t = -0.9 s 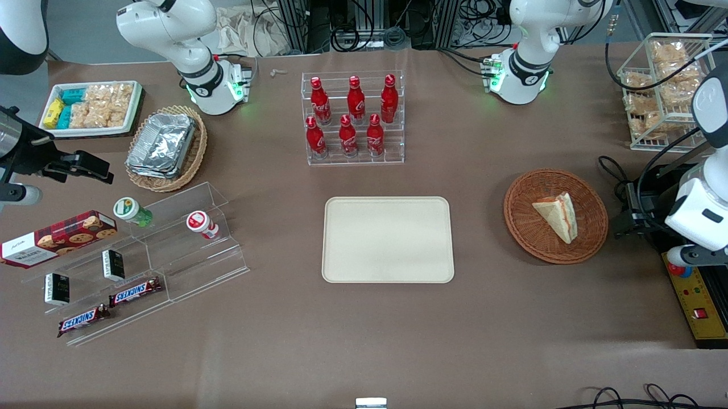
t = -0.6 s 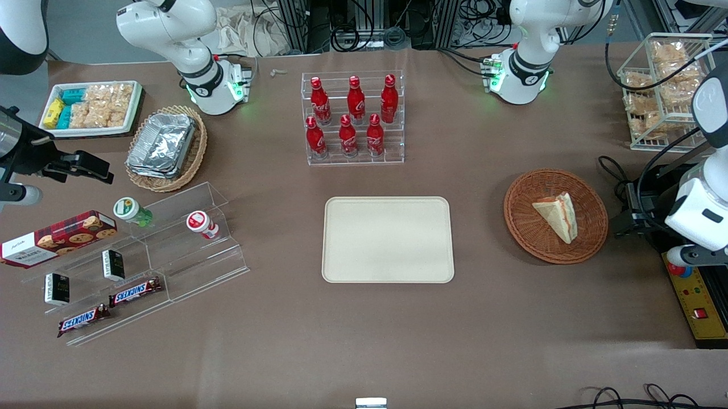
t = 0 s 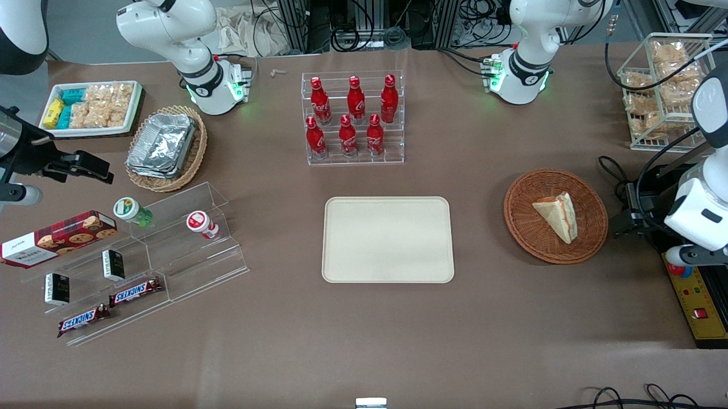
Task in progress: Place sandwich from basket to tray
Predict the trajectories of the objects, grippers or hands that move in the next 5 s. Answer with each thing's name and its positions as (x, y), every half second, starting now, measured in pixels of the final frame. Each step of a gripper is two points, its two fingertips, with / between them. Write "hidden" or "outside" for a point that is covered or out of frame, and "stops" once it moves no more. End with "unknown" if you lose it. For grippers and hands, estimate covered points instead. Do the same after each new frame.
triangular sandwich: (557, 217) (557, 217) (557, 217) (557, 217) (557, 217) (557, 217) (557, 217) (558, 217) (567, 220) (575, 222) (590, 226)
gripper: (615, 235)/(663, 231) (611, 227)/(657, 223) (601, 219)/(645, 215) (578, 212)/(617, 207) (565, 213)/(597, 199) (555, 213)/(583, 198) (553, 217)/(578, 200) (549, 216)/(573, 199) (552, 212)/(563, 204) (571, 213)/(575, 210) (592, 214)/(598, 211)

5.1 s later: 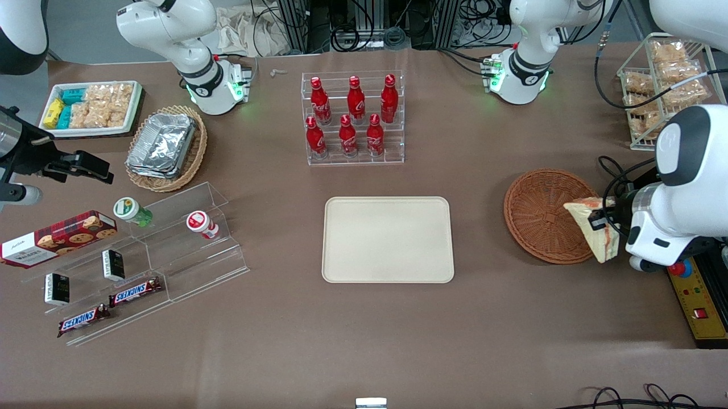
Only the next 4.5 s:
triangular sandwich: (595, 227) (571, 232) (507, 239) hidden hidden hidden hidden (438, 245) stops
gripper: (596, 215)/(602, 212) (576, 217)/(583, 215) (518, 226)/(524, 225) (454, 239)/(459, 237) (431, 236)/(436, 234) (435, 234)/(440, 233) (437, 239)/(463, 234) (500, 238)/(539, 234) (580, 232)/(626, 233) (602, 228)/(650, 228)

